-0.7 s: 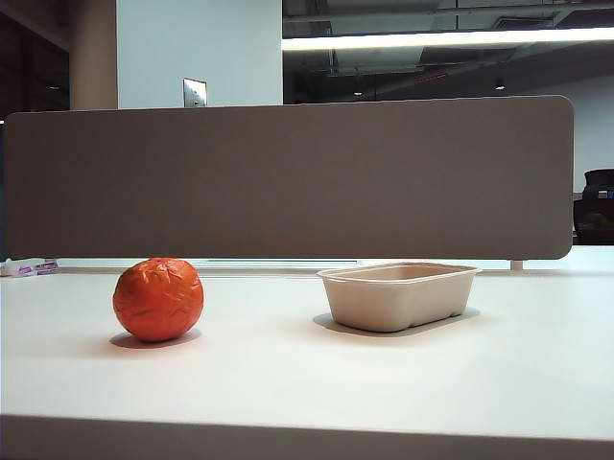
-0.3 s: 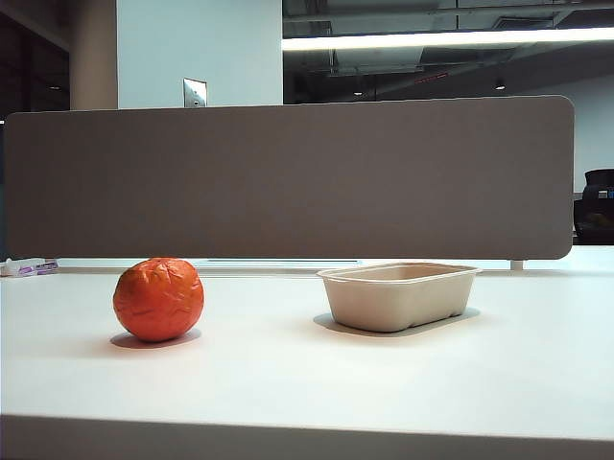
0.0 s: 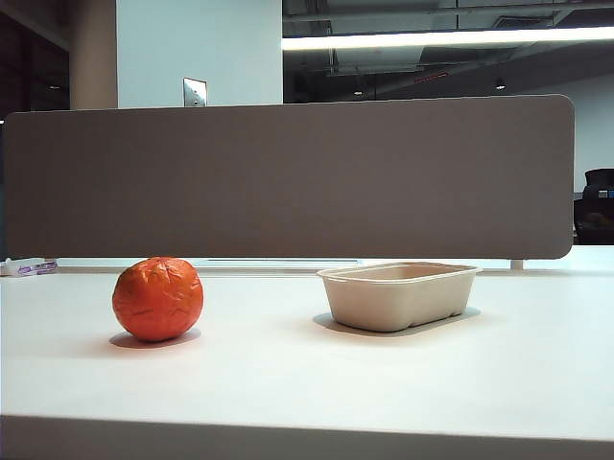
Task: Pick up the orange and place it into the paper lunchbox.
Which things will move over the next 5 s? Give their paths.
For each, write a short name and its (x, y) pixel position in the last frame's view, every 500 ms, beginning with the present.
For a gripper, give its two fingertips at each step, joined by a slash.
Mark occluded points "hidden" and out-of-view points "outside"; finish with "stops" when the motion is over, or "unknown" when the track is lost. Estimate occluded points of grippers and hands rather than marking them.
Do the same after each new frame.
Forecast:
wrinkled orange: (157, 299) (157, 299) (157, 299) (158, 299) (162, 300) (179, 285) (265, 225) (355, 197) (385, 248) (395, 284) (393, 284)
robot's left gripper: outside outside (126, 41)/(128, 40) (149, 177)/(213, 158) (145, 306)/(208, 302) (156, 303)/(202, 300) (268, 194)/(311, 174) (348, 208)/(392, 190) (367, 264)/(414, 251) (337, 135)/(340, 134) (193, 65)/(194, 64)

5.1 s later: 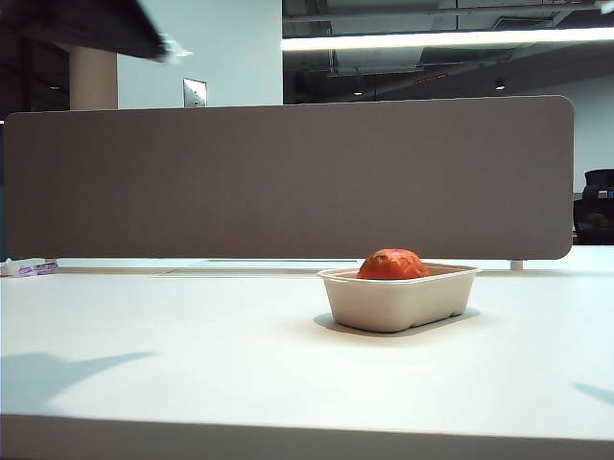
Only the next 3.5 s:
robot's left gripper: (151, 57)/(152, 56) (22, 58)/(24, 57) outside outside outside outside stops
robot's right gripper: outside (605, 28)/(605, 28) (607, 31)/(607, 31) (609, 28)/(609, 28) (609, 28)/(609, 28) (609, 28)/(609, 28) (609, 28)/(609, 28) outside

